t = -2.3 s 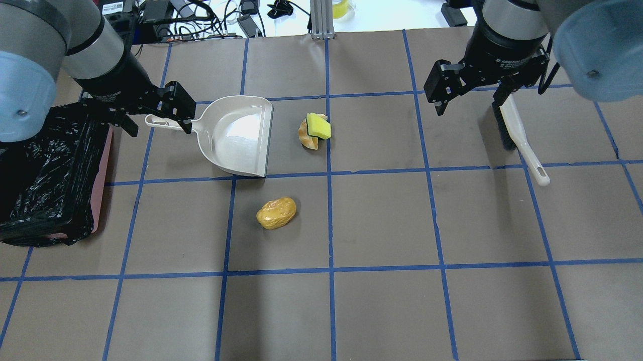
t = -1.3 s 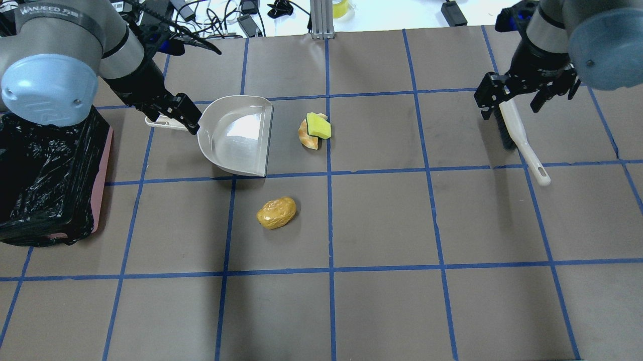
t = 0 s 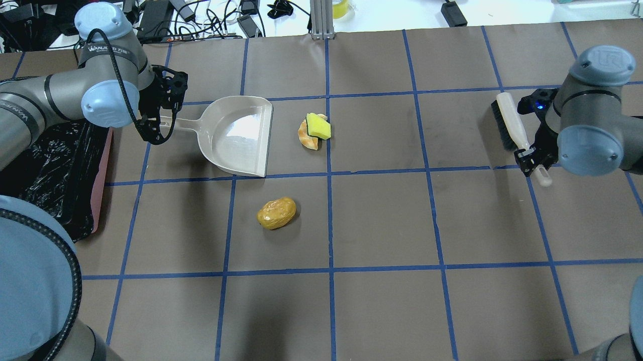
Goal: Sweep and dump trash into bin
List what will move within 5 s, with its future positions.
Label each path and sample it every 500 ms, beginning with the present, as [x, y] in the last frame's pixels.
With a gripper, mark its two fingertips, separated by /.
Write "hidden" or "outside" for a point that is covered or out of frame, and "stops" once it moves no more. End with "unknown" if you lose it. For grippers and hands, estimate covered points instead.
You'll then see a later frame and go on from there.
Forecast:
white dustpan: [221, 135] [221, 135] [221, 136] [220, 137] [220, 138] [220, 138] [215, 151] [208, 170] [202, 188] [201, 202] [208, 201]
white hand brush with black bristles: [519, 136] [520, 127] [493, 120] [408, 134] [340, 149] [275, 143] [264, 138] [282, 135] [298, 133] [331, 198] [312, 215]
yellow sponge: [318, 125] [318, 125] [318, 125] [318, 125] hidden [216, 126] [208, 140] [197, 160] [187, 178] [188, 197] [194, 198]
small tan croissant: [310, 133] [310, 133] [310, 133] [310, 133] [308, 133] [248, 136] [217, 148] [211, 165] [206, 179] [205, 194] [211, 193]
robot's left gripper: [170, 113]/[164, 142] [174, 116]/[167, 144] [172, 125]/[170, 137] [172, 127]/[170, 137] [172, 128]/[170, 138] [172, 128]/[170, 139] [172, 128]/[169, 138] [157, 146]/[154, 157] [142, 185]/[137, 196] [141, 197]/[139, 209] [147, 198]/[146, 210]
robot's right gripper: [525, 172]/[545, 166] [533, 159]/[544, 156] [500, 141]/[511, 137] [414, 163]/[425, 161] [336, 182]/[347, 181] [271, 174]/[282, 175] [244, 170]/[255, 171] [275, 164]/[287, 165] [317, 187]/[330, 188] [335, 227]/[348, 230] [314, 245]/[325, 247]

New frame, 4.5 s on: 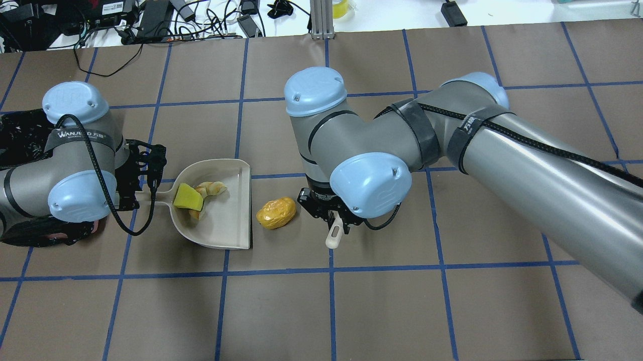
white dustpan: [201, 203] [208, 201] [210, 204] [210, 207] [211, 210] [209, 210] [209, 210] [194, 195] [160, 166] [88, 141] [29, 150]
white hand brush with black bristles: [332, 199] [312, 215] [301, 217] [292, 216] [277, 214] [248, 209] [242, 206] [312, 165] [435, 99] [502, 102] [518, 110]
yellow sponge: [188, 198] [194, 198] [196, 200] [196, 203] [198, 206] [199, 207] [201, 209] [185, 196] [150, 169] [78, 145] [26, 149]
small tan croissant: [205, 195] [211, 193] [213, 195] [214, 198] [214, 199] [209, 196] [208, 195] [193, 185] [160, 165] [93, 142] [28, 155]
golden potato: [276, 213] [275, 213] hidden hidden hidden hidden [221, 189] [205, 172] [169, 140] [96, 116] [25, 127]
robot's left gripper: [141, 197]/[139, 209] [147, 198]/[146, 210] [147, 199]/[146, 211] [149, 205]/[147, 218] [149, 208]/[148, 220] [149, 208]/[148, 220] [148, 207]/[146, 219] [129, 200]/[128, 213] [96, 179]/[97, 192] [11, 166]/[12, 178] outside
robot's right gripper: [335, 228]/[348, 230] [314, 245]/[325, 247] [308, 249]/[319, 252] [292, 244]/[303, 246] [263, 247]/[275, 249] [227, 240]/[239, 241] [256, 231]/[267, 230] [311, 192]/[323, 189] [439, 132]/[451, 130] [511, 131]/[523, 129] [533, 141]/[545, 140]

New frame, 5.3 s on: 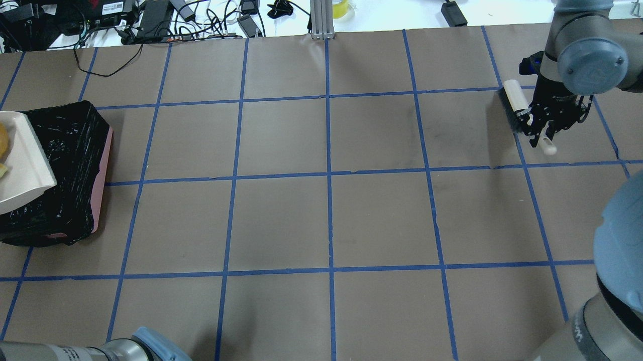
white dustpan: [8, 163] [4, 181] [8, 177] [22, 153] [82, 115] [154, 108] [208, 116] [233, 133] stops
white hand brush with black bristles: [524, 115] [521, 124] [518, 128] stops
yellow sponge: hidden hidden [18, 177] [60, 187] [60, 187] [60, 187] [60, 187] hidden hidden [60, 187] [60, 187]
small tan croissant: [1, 168] hidden [15, 180] [45, 186] [43, 186] [43, 186] [43, 186] hidden [43, 186] stops
golden potato: [0, 141] hidden [35, 157] hidden hidden hidden hidden hidden hidden hidden hidden
robot's left gripper: outside outside outside outside [26, 107]/[23, 121] [132, 113]/[131, 124] [160, 115]/[158, 126] [185, 120]/[182, 130] [183, 116]/[180, 126] [175, 107]/[169, 127] [161, 95]/[158, 122]
robot's right gripper: [535, 151]/[547, 150] [530, 154]/[543, 152] [523, 149]/[550, 144] [527, 128]/[560, 121] [531, 95]/[569, 85] [497, 71]/[541, 59] [456, 98]/[502, 88] [454, 104]/[501, 94] stops

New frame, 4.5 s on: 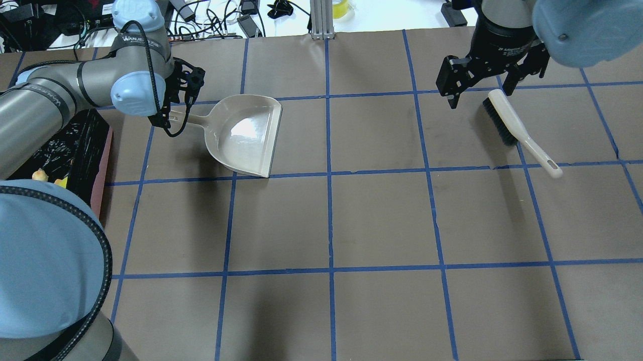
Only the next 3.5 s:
robot's left gripper: [175, 107]/[169, 127] [161, 95]/[158, 122] [170, 82]/[185, 110] [161, 92]/[204, 104] [143, 119]/[194, 121] [142, 119]/[193, 120] [128, 109]/[182, 111] [130, 122]/[182, 124]

